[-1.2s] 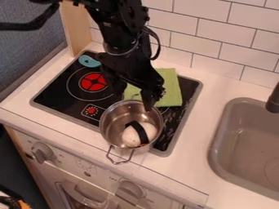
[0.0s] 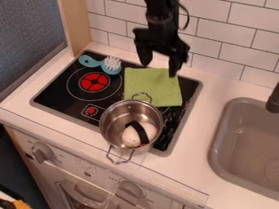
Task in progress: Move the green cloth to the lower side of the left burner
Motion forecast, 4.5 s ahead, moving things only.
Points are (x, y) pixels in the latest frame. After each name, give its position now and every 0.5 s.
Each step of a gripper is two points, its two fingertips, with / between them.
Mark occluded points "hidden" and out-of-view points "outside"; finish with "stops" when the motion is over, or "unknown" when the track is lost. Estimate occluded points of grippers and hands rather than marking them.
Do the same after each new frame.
green cloth: (152, 87) (152, 87) (146, 90) (126, 95) (111, 98) (98, 100) (82, 101) (74, 98) (66, 95) (62, 94)
steel pot with two handles: (131, 127) (131, 127) (131, 127) (127, 130) (122, 130) (119, 129) stops
white toy sushi with black band: (139, 134) (139, 134) (139, 134) (137, 136) (134, 133) (131, 130) (130, 127) stops
black robot gripper: (145, 65)/(172, 76) (143, 81)/(166, 93) (136, 88)/(159, 100) (116, 91)/(140, 101) (100, 93)/(125, 100) (86, 95)/(113, 101) (71, 96)/(99, 104) (61, 89)/(89, 97) (50, 82)/(80, 89) (46, 63)/(77, 72)

